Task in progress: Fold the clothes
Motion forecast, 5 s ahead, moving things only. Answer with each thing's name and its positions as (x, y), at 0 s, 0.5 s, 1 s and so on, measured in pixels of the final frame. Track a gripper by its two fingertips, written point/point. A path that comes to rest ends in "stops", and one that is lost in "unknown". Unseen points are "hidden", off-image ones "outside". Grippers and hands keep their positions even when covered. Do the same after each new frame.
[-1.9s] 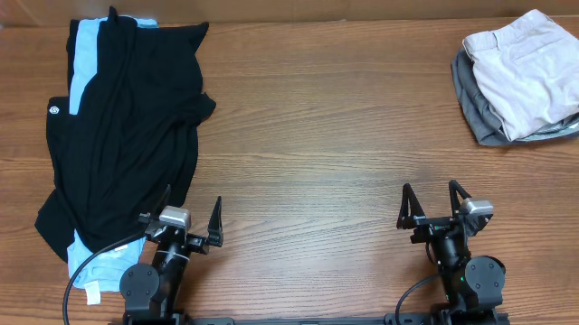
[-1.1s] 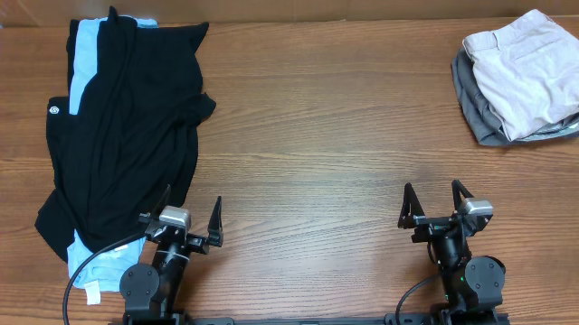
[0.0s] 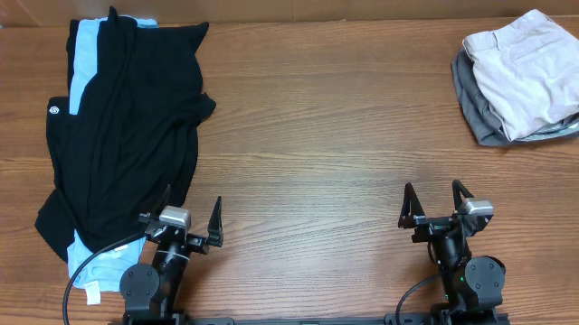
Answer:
robot's left gripper: (171, 187)/(219, 197) (171, 187)/(219, 197) (171, 187)/(218, 197) (171, 187)/(218, 197) (171, 187)/(218, 197) (170, 186)/(218, 196) (163, 185)/(214, 196) (153, 161)/(207, 172) (163, 140)/(211, 146) (186, 161)/(215, 161) (178, 185)/(202, 184)
robot's right gripper: (409, 185)/(454, 182) (409, 185)/(454, 182) (409, 185)/(454, 182) (409, 185)/(454, 182) (410, 185)/(455, 182) (409, 183)/(455, 179) (406, 187)/(452, 178) (420, 167)/(471, 160) (384, 140)/(427, 139) (353, 159)/(385, 163) (352, 159)/(384, 163)

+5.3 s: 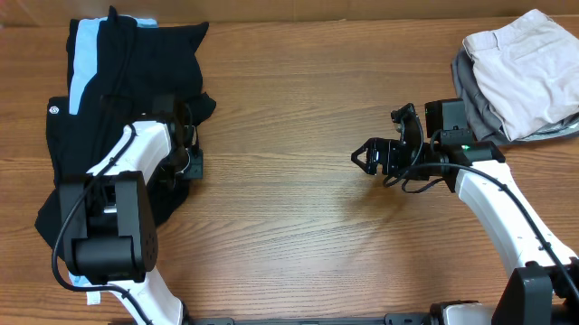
black t-shirt: (129, 126) (133, 123) (219, 88) (287, 82) (295, 85) (287, 88) (290, 87) (290, 87) (291, 87) (293, 124) (294, 169)
robot's left gripper: (189, 181)/(189, 181) (212, 142)/(212, 142) (261, 25)/(261, 25) outside outside outside outside outside outside outside (145, 87)/(145, 87)
robot's right gripper: (353, 159)/(383, 162) (355, 156)/(380, 160) (356, 137)/(379, 139) (356, 128)/(381, 124) (338, 126)/(363, 117) (312, 126)/(328, 116) (340, 103)/(343, 103) (311, 112)/(338, 99) (339, 102)/(339, 101) (426, 91)/(427, 91) (463, 148)/(463, 148)

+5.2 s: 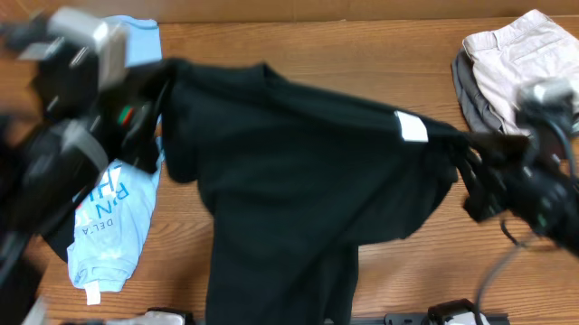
black t-shirt: (295, 187) (298, 177) (300, 168) (302, 160) (302, 160) (302, 160) (303, 159) (304, 159) (313, 158) (327, 155) (340, 153)
robot's left gripper: (171, 57)/(171, 57) (220, 41)/(221, 41) (208, 14)/(249, 19) (190, 27)/(235, 35) (203, 69)/(242, 76) (210, 70)/(228, 72) (212, 71)/(230, 74) (224, 77)/(224, 77) (202, 36)/(202, 36) (193, 41)/(215, 39) (158, 21)/(203, 22)
robot's right gripper: (448, 133)/(448, 133) (390, 87)/(390, 87) (399, 43)/(439, 50) (411, 60)/(453, 73) (397, 112)/(430, 125) (399, 123)/(420, 133) (402, 130)/(413, 136) (413, 131)/(413, 131) (465, 87)/(467, 88) (438, 82)/(475, 102) (347, 121)/(394, 123)

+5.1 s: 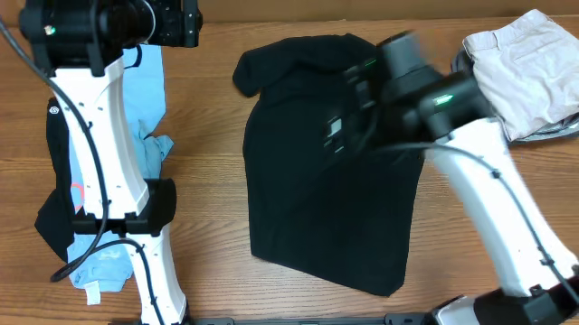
black t-shirt: (343, 153) (344, 153) (345, 153) (345, 153) (327, 152) (281, 149) (257, 149) (257, 149) (267, 141) (286, 125) (295, 124)
robot's left gripper: (153, 17)/(200, 19) (193, 33)/(227, 39) (239, 65)/(264, 72) (240, 67)/(253, 70) (244, 78)/(244, 78) (133, 60)/(133, 60) (116, 65)/(141, 59) (113, 31)/(145, 24) (117, 11)/(151, 6) (156, 10)/(194, 10) (160, 7)/(202, 8)
robot's right gripper: (320, 139)/(367, 136) (270, 230)/(309, 210) (285, 228)/(325, 211) (291, 225)/(328, 211) (307, 211)/(344, 204) (332, 192)/(369, 194) (331, 200)/(364, 204) (332, 208)/(359, 211) (368, 162)/(391, 173) (395, 111)/(415, 122) (418, 77)/(451, 99)

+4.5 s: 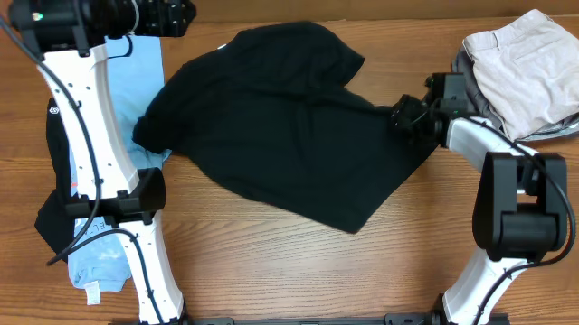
black t-shirt: (286, 125) (295, 124) (305, 122) (310, 121) (310, 121) (311, 123) (314, 131) (314, 133) (313, 131) stops
robot's left gripper: (156, 10)/(194, 10) (160, 7)/(202, 8) (142, 16)/(180, 15) (124, 33)/(169, 32) (158, 84)/(193, 81) (163, 96)/(196, 92) (163, 97)/(196, 93) (161, 94)/(195, 90) (162, 86)/(197, 84) (164, 110)/(199, 106) (172, 127)/(204, 121)
robot's right gripper: (395, 111)/(415, 122) (418, 77)/(451, 99) (444, 91)/(489, 118) (401, 165)/(448, 190) (377, 209)/(407, 232) (368, 218)/(390, 235) (382, 244)/(383, 244) (378, 195)/(378, 195) (372, 157)/(392, 170) (363, 190)/(385, 200) (369, 199)/(388, 208)

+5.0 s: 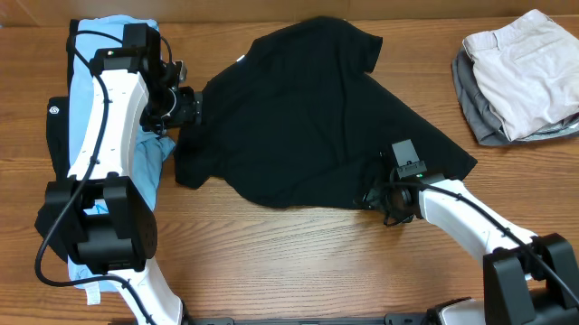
black t-shirt: (314, 128) (315, 130) (327, 132) (336, 133) (340, 133) (352, 116) (329, 112) (304, 117) (323, 117) (304, 70) (285, 24)
robot's left gripper: (172, 127)/(204, 121) (168, 137)/(199, 133) (173, 172)/(205, 166) (206, 193)/(232, 186) (228, 213)/(233, 213) (210, 124)/(210, 124) (166, 33)/(166, 33) (106, 40)/(107, 40) outside outside (174, 16)/(174, 16)
robot's right gripper: (369, 199)/(388, 208) (381, 218)/(382, 219) (417, 217)/(417, 217) (437, 213)/(437, 213) (438, 213)/(438, 213) (477, 181)/(477, 181) (538, 132)/(538, 132) (570, 118)/(570, 118) (518, 24)/(518, 24) outside (469, 34)/(469, 34)

